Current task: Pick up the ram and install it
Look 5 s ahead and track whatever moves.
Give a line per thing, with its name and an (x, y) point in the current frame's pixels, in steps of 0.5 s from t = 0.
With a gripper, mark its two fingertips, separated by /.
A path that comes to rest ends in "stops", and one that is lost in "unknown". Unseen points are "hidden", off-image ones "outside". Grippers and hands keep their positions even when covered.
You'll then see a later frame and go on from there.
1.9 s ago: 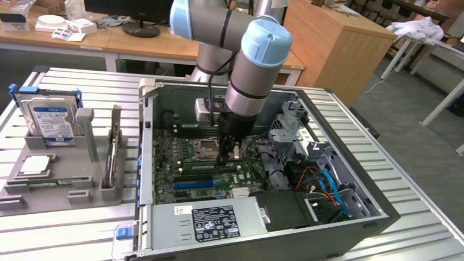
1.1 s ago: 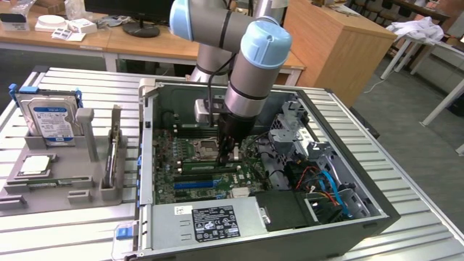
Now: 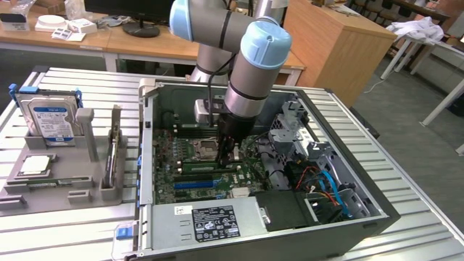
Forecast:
gripper: (219, 162)/(220, 167) (219, 162)/(220, 167) (219, 161)/(220, 166) (220, 158)/(222, 163) (221, 154)/(223, 159) (222, 151)/(224, 156) (223, 147)/(224, 153) (224, 144)/(225, 149) (225, 141)/(226, 146) (226, 138)/(227, 143) (227, 134)/(228, 140)

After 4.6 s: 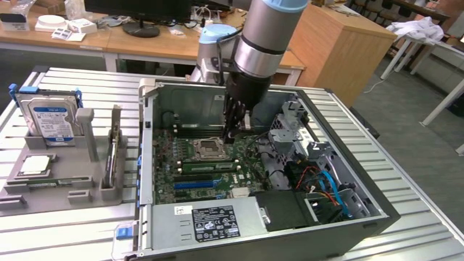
gripper: (226, 137)/(228, 142) (227, 134)/(228, 139) (228, 131)/(229, 136) (229, 128)/(230, 133) (229, 126)/(231, 131) stops

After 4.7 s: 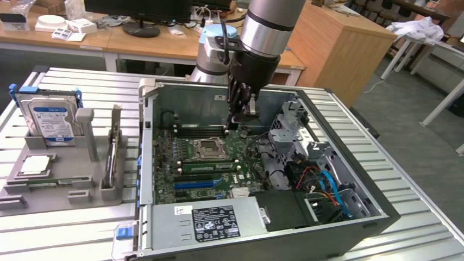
gripper: (230, 128)/(230, 128) (231, 128)/(231, 128) (233, 128)/(233, 128) (237, 128)/(237, 128) (240, 128)/(240, 128) (243, 128)/(243, 128) (243, 128)/(243, 128) (243, 128)/(243, 128) (243, 129)/(243, 129) stops

